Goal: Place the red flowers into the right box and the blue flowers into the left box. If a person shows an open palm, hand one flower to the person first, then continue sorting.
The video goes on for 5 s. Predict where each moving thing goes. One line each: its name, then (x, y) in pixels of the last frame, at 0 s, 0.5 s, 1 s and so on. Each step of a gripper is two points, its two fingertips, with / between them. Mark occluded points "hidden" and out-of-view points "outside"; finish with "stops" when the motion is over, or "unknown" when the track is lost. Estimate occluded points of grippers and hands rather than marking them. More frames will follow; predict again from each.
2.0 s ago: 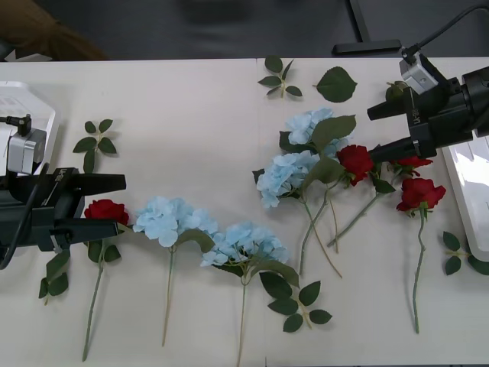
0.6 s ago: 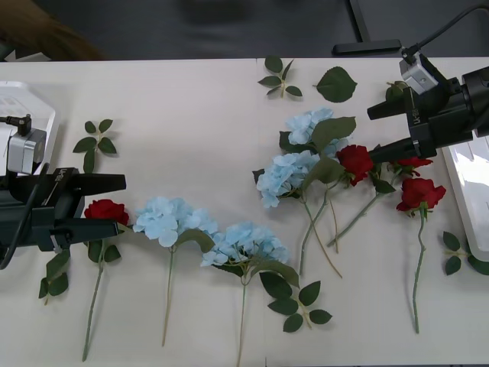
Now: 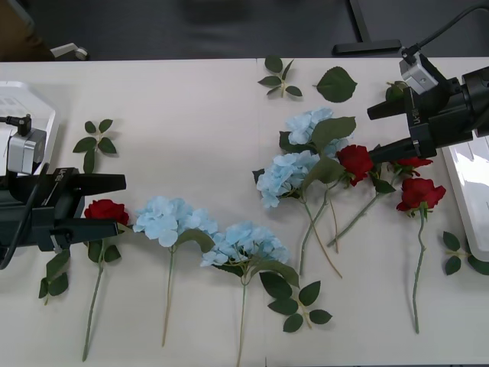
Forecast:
robot's left gripper: (115, 225)/(124, 185) (115, 225)/(124, 185) (115, 225)/(124, 185) (115, 225)/(124, 185) (115, 225)/(124, 185) (115, 225)/(124, 185) (115, 225)/(125, 186) (71, 206)/(73, 157) (63, 247)/(42, 233) (84, 262)/(48, 260) (91, 268)/(52, 262)
robot's right gripper: (369, 153)/(368, 116) (369, 153)/(368, 116) (369, 153)/(368, 116) (369, 153)/(368, 116) (369, 153)/(368, 116) (369, 153)/(368, 116) (370, 155)/(368, 118) (392, 182)/(389, 145) (411, 216)/(445, 213) (408, 224)/(448, 222) (390, 234)/(428, 232)

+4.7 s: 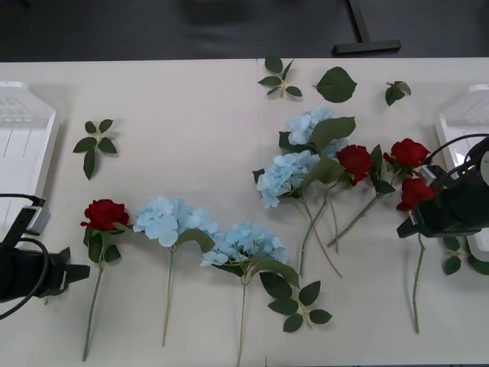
red rose: (101, 256) (101, 256) (102, 256) (93, 245) (71, 217) (100, 165) (141, 108) (190, 59) (268, 50) (309, 49) (316, 50)
red rose: (420, 229) (419, 228) (418, 226) (430, 212) (461, 179) (472, 162) (479, 149) (485, 139) (486, 140) hidden hidden
robot's left gripper: (86, 271)/(48, 265) (100, 263)/(62, 258) (116, 269)/(80, 262) (104, 261)/(98, 260) (78, 232)/(78, 232) (59, 145)/(59, 145) (76, 71)/(76, 71) (207, 62)/(207, 62) (281, 35)/(281, 36) (322, 37)/(322, 37) (325, 38)/(325, 38)
robot's right gripper: (402, 233)/(441, 231) (386, 234)/(424, 233) (398, 230)/(415, 229) (408, 228)/(409, 228) (451, 193)/(451, 193) outside outside outside (475, 145)/outside (429, 118)/(442, 111) (408, 155)/(404, 141)

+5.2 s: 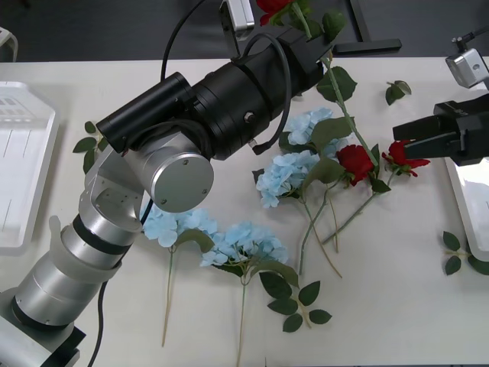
red rose: (316, 50) (316, 51) (316, 51) (318, 54) (321, 62) (364, 70) (467, 75) hidden hidden hidden hidden
robot's left gripper: (326, 37)/(325, 37) (326, 37)/(325, 37) (326, 37)/(325, 37) (340, 26)/(314, 46) (346, 22)/(308, 51) (291, 55)/(255, 87) (193, 199)/(159, 213) (147, 246)/(105, 240) (166, 280)/(126, 271) (180, 277)/(141, 265) (192, 272)/(155, 259)
robot's right gripper: (403, 149)/(394, 134) (358, 155)/(353, 140) (348, 141)/(348, 140) (348, 141)/(348, 141) (348, 143)/(348, 143) (389, 152)/(389, 152) outside outside outside outside (458, 165)/outside

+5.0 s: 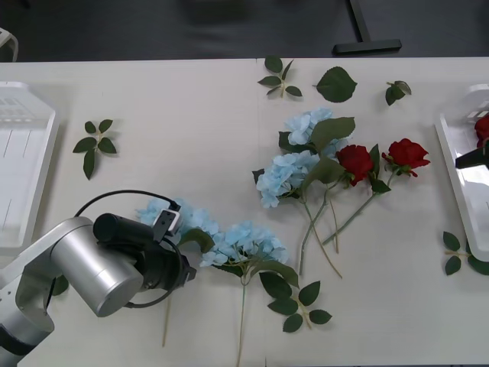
red rose: (384, 180) (384, 180) (384, 180) (382, 180) (381, 180) (378, 179) (375, 173) (413, 160) (478, 138) hidden hidden
blue hydrangea: (170, 245) (170, 245) (173, 246) (124, 193) (74, 139) (20, 111) hidden (2, 153) stops
robot's left gripper: (192, 272)/(155, 259) (187, 266)/(164, 257) (174, 262)/(173, 261) (170, 247)/(170, 246) (135, 163)/(135, 163) outside outside outside outside (45, 127)/outside (145, 189)/(104, 193)
robot's right gripper: (458, 165)/outside (414, 184)/(449, 201) (381, 186)/(412, 205) (365, 188)/(397, 206) (365, 183)/(396, 200) (367, 185)/(378, 191) (374, 187)/(374, 187) (406, 174)/(406, 174) outside outside outside

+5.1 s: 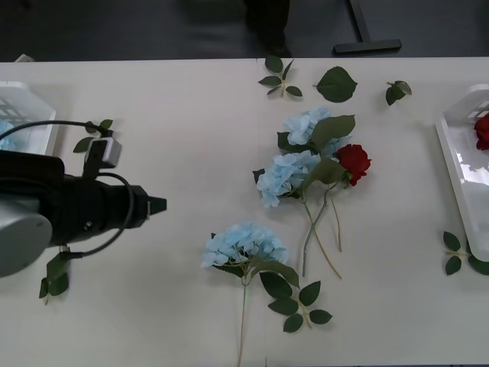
blue hydrangea: (248, 267) (248, 267) (248, 267) (248, 267) (245, 268) (200, 222) (69, 161) hidden hidden hidden hidden
robot's left gripper: (163, 205)/(121, 205) (230, 273)/(186, 263) (259, 302)/(214, 298) (268, 293)/(226, 286) (250, 289)/(242, 287) (217, 251)/(217, 251) (41, 172)/(40, 171) outside outside outside outside
robot's right gripper: outside outside (425, 160)/(459, 147) (364, 188)/(402, 191) (340, 187)/(375, 202) (329, 186)/(360, 204) (326, 186)/(357, 204) (317, 185)/(345, 206) (329, 192)/(334, 196) (323, 182)/(340, 196) (332, 189)/(332, 189)

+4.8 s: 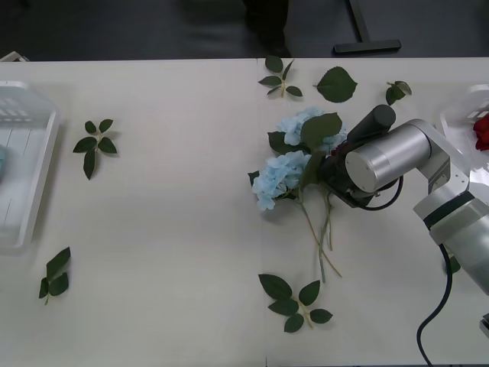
red rose: (337, 191) (341, 184) (428, 140) (486, 111) hidden hidden hidden hidden (481, 168) stops
blue hydrangea: (1, 161) (1, 157) hidden hidden hidden hidden hidden hidden (2, 149) stops
blue hydrangea: (313, 151) (313, 150) (319, 149) (324, 149) stops
robot's left gripper: outside outside (41, 175)/outside (113, 182)/(71, 190) (177, 183)/(136, 189) (204, 183)/(164, 176) (220, 189)/(182, 170) (277, 207)/(235, 195) (314, 205)/(271, 201) (329, 199)/(287, 201) (322, 198)/(282, 199)
robot's right gripper: (330, 188)/(333, 190) (335, 182)/(335, 182) (446, 149)/(447, 149) outside outside outside outside outside (432, 160)/(459, 145) (358, 176)/(388, 166) (347, 180)/(376, 172)

